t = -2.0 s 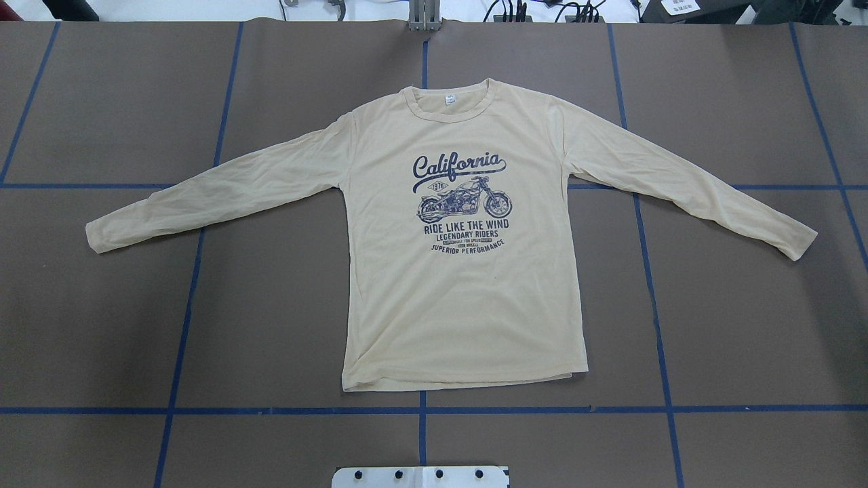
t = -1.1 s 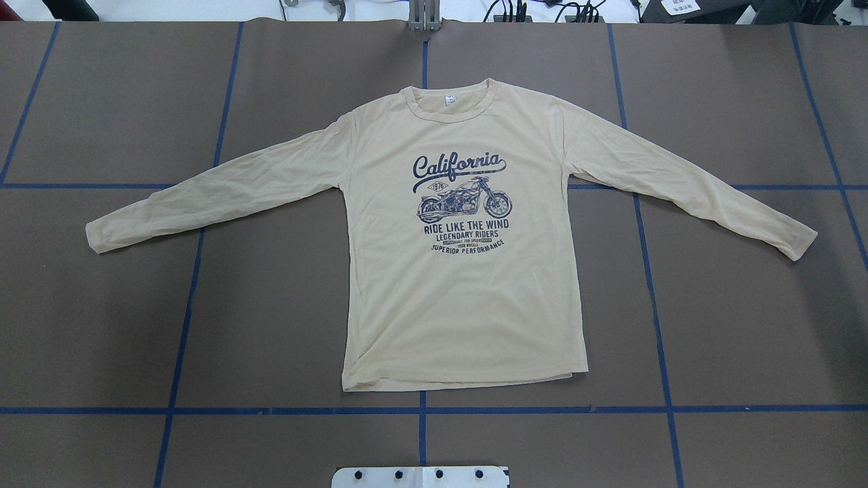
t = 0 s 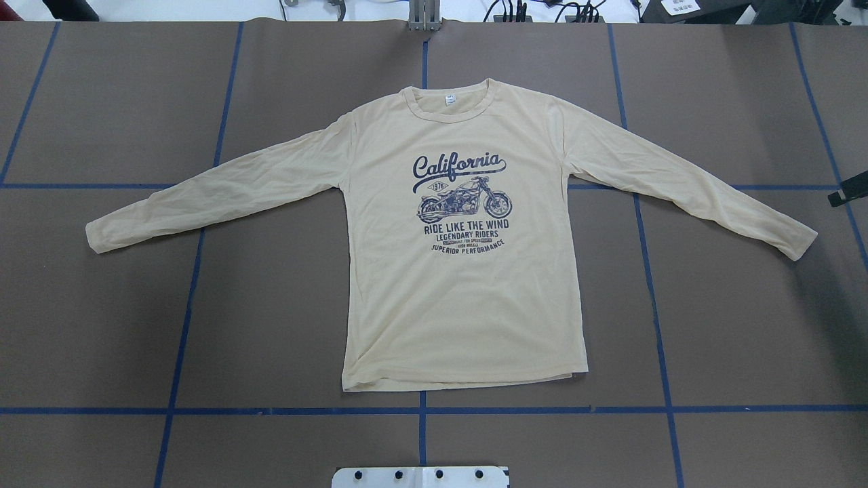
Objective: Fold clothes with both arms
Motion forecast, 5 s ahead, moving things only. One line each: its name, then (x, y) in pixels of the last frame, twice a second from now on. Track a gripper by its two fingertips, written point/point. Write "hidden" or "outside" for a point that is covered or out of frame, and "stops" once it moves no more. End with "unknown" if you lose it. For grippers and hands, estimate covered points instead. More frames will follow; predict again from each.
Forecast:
robot's right gripper: (834, 202)/outside (783, 217)/(826, 212) (780, 230)/(823, 226) (785, 238)/(829, 234) (788, 241)/(830, 238) (795, 246)/(825, 244) (804, 245)/(809, 245) (796, 235)/(796, 235) (771, 216)/(771, 216) (696, 177)/(697, 177) (585, 143)/(585, 143)

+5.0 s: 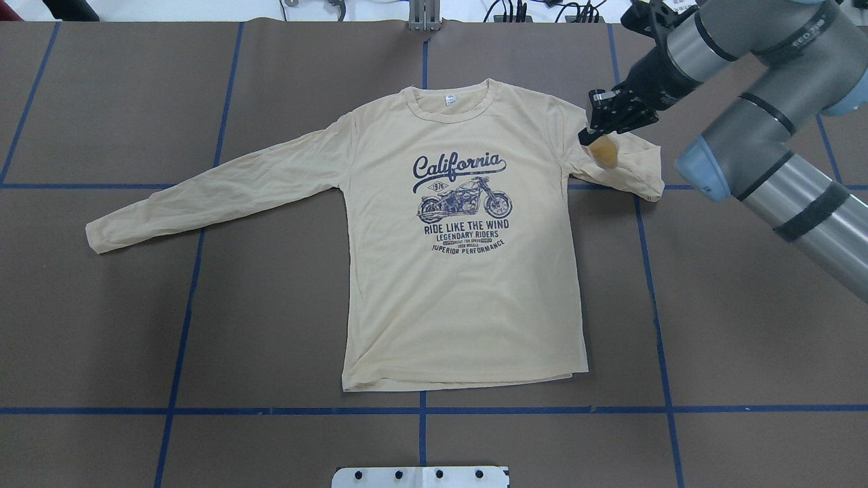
robot's left gripper: outside outside outside outside outside outside outside outside/(47, 139) (58, 186)/(109, 182) (66, 207)/(113, 205) (79, 220)/(125, 219)
robot's right gripper: (578, 140)/(579, 140) (482, 89)/(482, 89) (405, 76)/(406, 76) (369, 101)/(369, 101) (351, 134)/(364, 135) (334, 136)/(384, 140) (362, 122)/(415, 129) (456, 133)/(510, 136) (527, 139)/(585, 136) (551, 144)/(609, 139) (552, 144)/(610, 138)

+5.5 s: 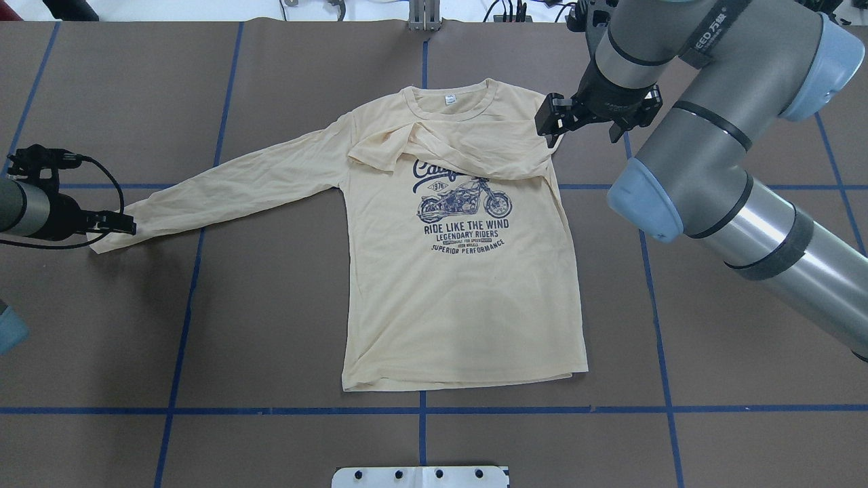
cream long-sleeve printed shirt: (427, 233) (427, 233) (427, 233) (429, 233) (429, 233) (434, 233) (442, 233) (450, 232) (456, 233) stops
robot's left gripper: (87, 230)/(133, 230) (80, 236)/(126, 237) (86, 237)/(122, 238) (99, 235)/(119, 235) (112, 228)/(114, 228) (155, 206)/(157, 205) (252, 136)/(253, 135) (331, 56)/(332, 55) (425, 46)/(426, 45) (455, 94)/(457, 93) (487, 128)/(489, 127)
robot's right gripper: (551, 144)/(608, 138) (548, 146)/(606, 141) (548, 145)/(605, 140) (549, 145)/(607, 141) (551, 146)/(608, 142) (565, 154)/(622, 150) (600, 174)/(658, 170) (619, 183)/(677, 180) stops

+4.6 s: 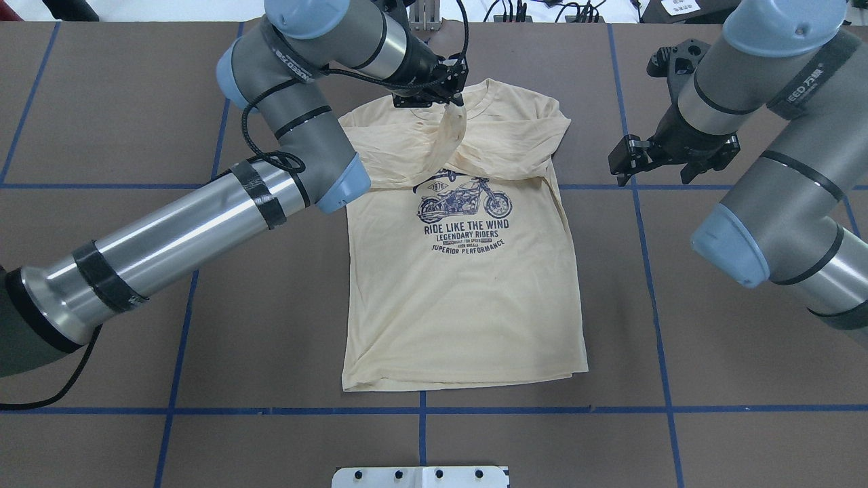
robot's left gripper: (460, 102)/(461, 101) (498, 134)/(500, 134) (520, 145)/(549, 136) (513, 143)/(562, 128) (453, 164)/(502, 150) (357, 210)/(408, 196) (321, 249)/(371, 236) (325, 276)/(375, 262) (330, 281)/(380, 267) stops
robot's right gripper: (621, 182)/(680, 179) (618, 180)/(676, 177) (619, 175)/(677, 172) (619, 171)/(678, 169) (591, 181)/(648, 184) (563, 232)/(617, 239) (546, 298)/(597, 305) (545, 348)/(596, 357) (558, 359)/(609, 368) (555, 370)/(602, 378) (558, 377)/(594, 383)

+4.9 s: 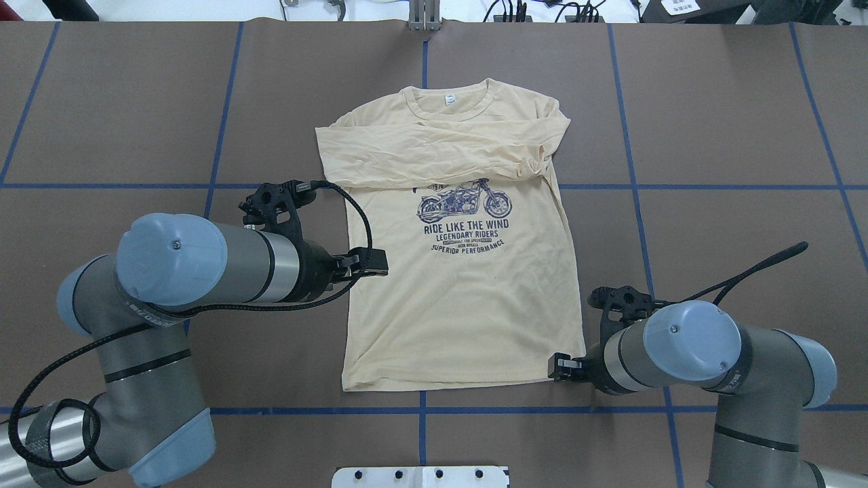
robot's right gripper: (557, 376)/(595, 382) (560, 379)/(594, 384) (564, 379)/(586, 382) (574, 380)/(574, 380) (572, 376)/(576, 376) (558, 372)/(585, 376) (559, 366)/(586, 370) stops

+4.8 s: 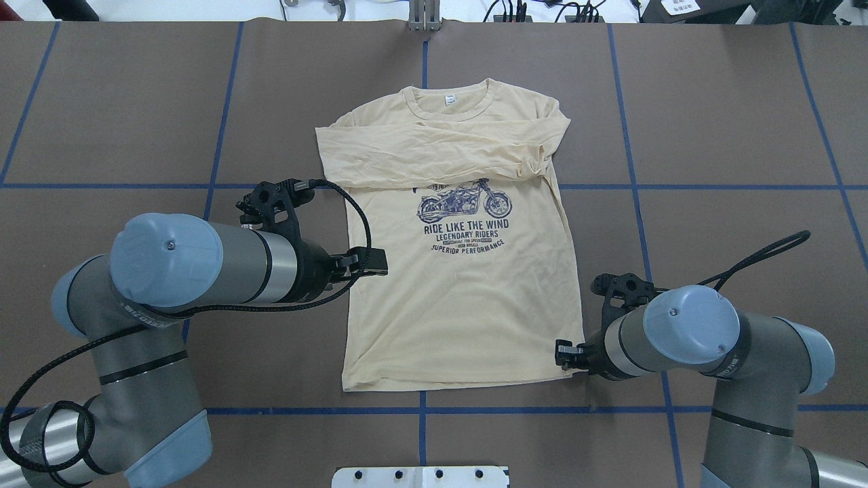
robot's left gripper: (334, 281)/(384, 268) (334, 281)/(384, 268) (329, 287)/(379, 273) (322, 351)/(373, 335) (327, 390)/(375, 377) (334, 387)/(378, 375) (335, 382)/(377, 371) (338, 381)/(377, 371) (340, 381)/(376, 371) stops
robot's right gripper: (563, 364)/(590, 369) (574, 365)/(576, 366) (572, 360)/(574, 360) (573, 355)/(575, 355) (574, 352)/(575, 352) (577, 344)/(578, 345) (579, 341)/(580, 341) stops

